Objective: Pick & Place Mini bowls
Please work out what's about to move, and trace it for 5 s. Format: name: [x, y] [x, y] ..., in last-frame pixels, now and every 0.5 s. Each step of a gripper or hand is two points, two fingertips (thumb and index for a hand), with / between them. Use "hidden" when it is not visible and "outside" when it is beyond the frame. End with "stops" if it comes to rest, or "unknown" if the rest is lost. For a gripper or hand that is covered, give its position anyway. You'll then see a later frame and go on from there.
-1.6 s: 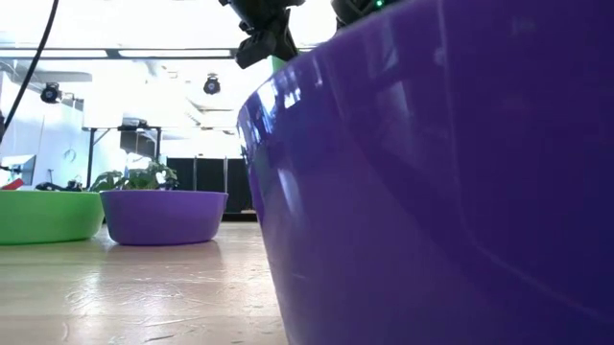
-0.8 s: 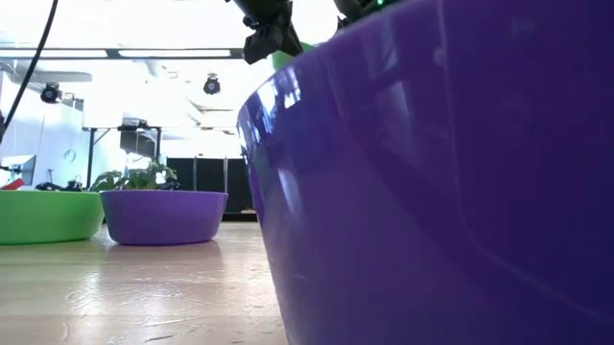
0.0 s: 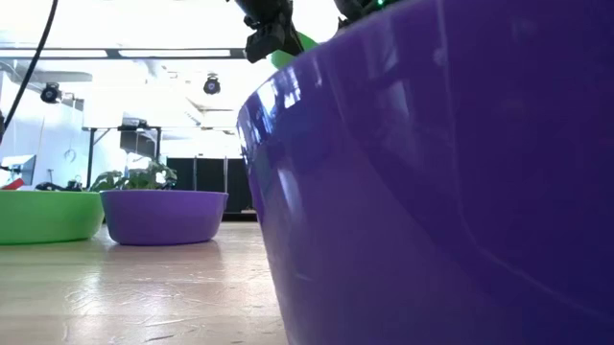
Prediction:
robot's right gripper: [321, 75]/[321, 75] [326, 81]/[326, 81] [361, 89]/[361, 89] [387, 110]/[387, 110] [392, 122]/[392, 122] [395, 132]/[395, 132] [395, 132]/[395, 132] [396, 132]/[399, 132] [383, 126]/[385, 128] [391, 129]/[393, 131] [398, 133]/[400, 134]

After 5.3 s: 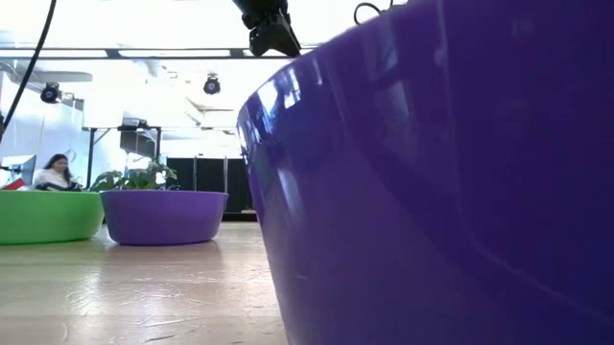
hand on the left: outside outside outside outside outside outside outside outside [238, 204]/[236, 212] [226, 166]/[228, 173] [210, 155]/[213, 162]
hand on the right: outside outside outside outside outside outside outside outside [237, 187]/[239, 193] [230, 168]/[233, 174] [214, 164]/[217, 169]
robot's right gripper: [399, 133]/[400, 134] [402, 134]/[404, 135] [397, 136]/[398, 136] [398, 139]/[400, 140] [403, 140]/[405, 141] [405, 118]/[406, 119] [450, 70]/[447, 73] [569, 90]/[559, 95] outside outside outside

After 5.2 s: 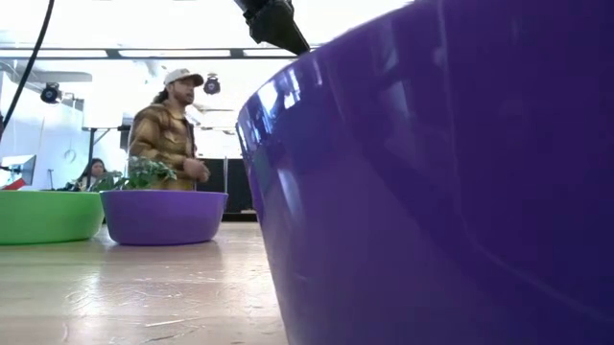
hand on the left: [203, 164]/[207, 172] [203, 162]/[206, 170] [200, 160]/[203, 168] [196, 158]/[199, 166] [174, 138]/[176, 141] [146, 113]/[148, 111] [119, 87]/[120, 80] [169, 122]/[176, 118] [160, 153]/[161, 160] [125, 153]/[128, 161] [96, 142]/[102, 149]
hand on the right: [206, 169]/[209, 174] [204, 164]/[206, 171] [201, 162]/[203, 168] [197, 160]/[200, 165] outside outside outside outside outside outside [106, 142]/[110, 148]
robot's right gripper: outside outside outside outside outside outside outside [506, 158]/[506, 158] [431, 87]/[431, 87] [409, 70]/[409, 70] [393, 98]/[393, 98]

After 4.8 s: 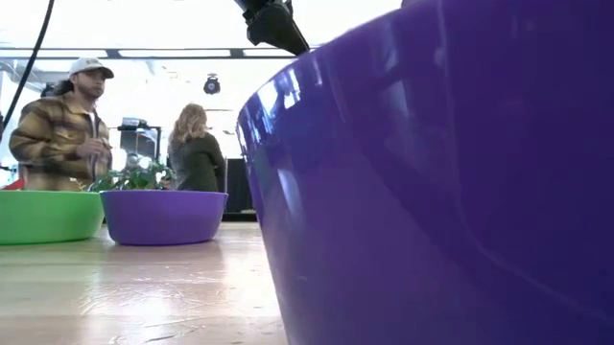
hand on the left: [104, 142]/[109, 150] [85, 142]/[91, 148] [94, 135]/[100, 141] [66, 103]/[66, 102] [39, 71]/[32, 63] [20, 61]/[11, 51] [40, 139]/[43, 150] [30, 55]/[29, 44] outside outside [82, 99]/[90, 103]
hand on the right: [106, 142]/[110, 148] outside outside outside outside outside outside outside outside outside [119, 149]/[127, 155]
robot's left gripper: [303, 50]/[304, 53] [303, 50]/[304, 53] [303, 50]/[304, 53] [303, 50]/[304, 53] [303, 50]/[304, 53] [303, 49]/[304, 53] [303, 50]/[304, 53] [303, 50]/[304, 53] [300, 55]/[301, 59] [293, 107]/[293, 109] [290, 163]/[289, 165]
robot's right gripper: [399, 85]/[399, 85] [388, 113]/[388, 113] [391, 115]/[391, 115] [392, 121]/[392, 121] [391, 121]/[392, 122] [388, 114]/[392, 115] [392, 114]/[395, 114] [395, 123]/[398, 124] [394, 109]/[396, 110] [400, 60]/[402, 61] [401, 41]/[402, 43]

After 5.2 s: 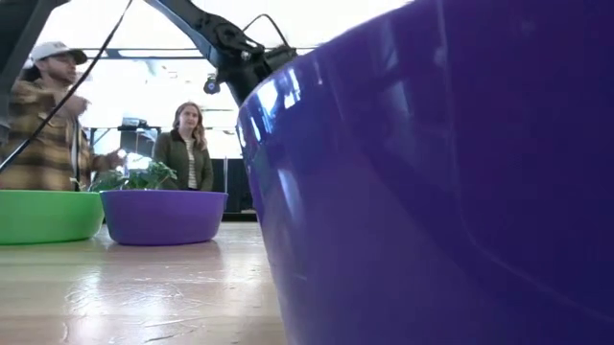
hand on the left: [82, 99]/[90, 103] outside outside outside outside [102, 122]/[110, 120] [102, 104]/[109, 101] [88, 80]/[94, 85] [104, 81]/[111, 86] [124, 107]/[134, 97] [112, 101]/[122, 92]
hand on the right: [119, 149]/[127, 155] [119, 123]/[125, 124] [112, 117]/[119, 117] [110, 121]/[116, 124] [109, 127]/[116, 130] [109, 128]/[119, 131] [121, 119]/[132, 121] outside outside outside outside
robot's left gripper: [291, 178]/[291, 181] [293, 184]/[292, 187] [292, 191]/[292, 194] [290, 198]/[289, 201] [294, 195]/[294, 198] [294, 195]/[294, 198] [293, 198]/[293, 201] [292, 200]/[292, 201] [292, 179]/[292, 179] [311, 134]/[311, 134] [358, 110]/[358, 110]
robot's right gripper: [402, 45]/[403, 46] [403, 50]/[404, 51] [403, 50]/[404, 51] [403, 50]/[404, 51] [403, 50]/[404, 51] [402, 50]/[403, 51] [402, 50]/[403, 51] [402, 49]/[403, 51] [402, 49]/[403, 51] [404, 45]/[405, 47] [403, 31]/[403, 34]

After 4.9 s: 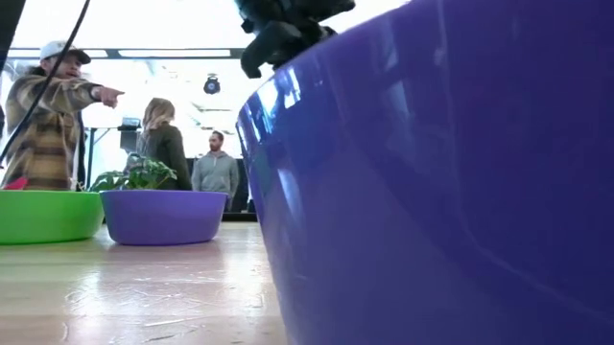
hand on the left: [115, 102]/[125, 93] [104, 98]/[113, 89] [104, 90]/[113, 82] [101, 76]/[107, 66] [83, 72]/[75, 57] [108, 75]/[123, 94] [104, 95]/[123, 105] [62, 121]/[74, 130] [20, 146]/[25, 155] outside [13, 161]/[15, 171]
robot's left gripper: [345, 108]/[345, 108] [386, 141]/[386, 141] [407, 175]/[407, 175] [411, 176]/[411, 176] [417, 172]/[414, 174] [420, 161]/[417, 163] [384, 72]/[382, 72] [342, 29]/[340, 29] [313, 23]/[310, 22] outside [299, 1]/[297, 0]
robot's right gripper: [403, 34]/[403, 36] [408, 32]/[408, 35] [410, 33]/[410, 36] [413, 35]/[413, 38] [413, 35]/[413, 38] [415, 36]/[415, 39] [434, 36]/[432, 39] [469, 86]/[465, 89] [448, 132]/[445, 133] [432, 164]/[430, 166] [428, 184]/[428, 187]

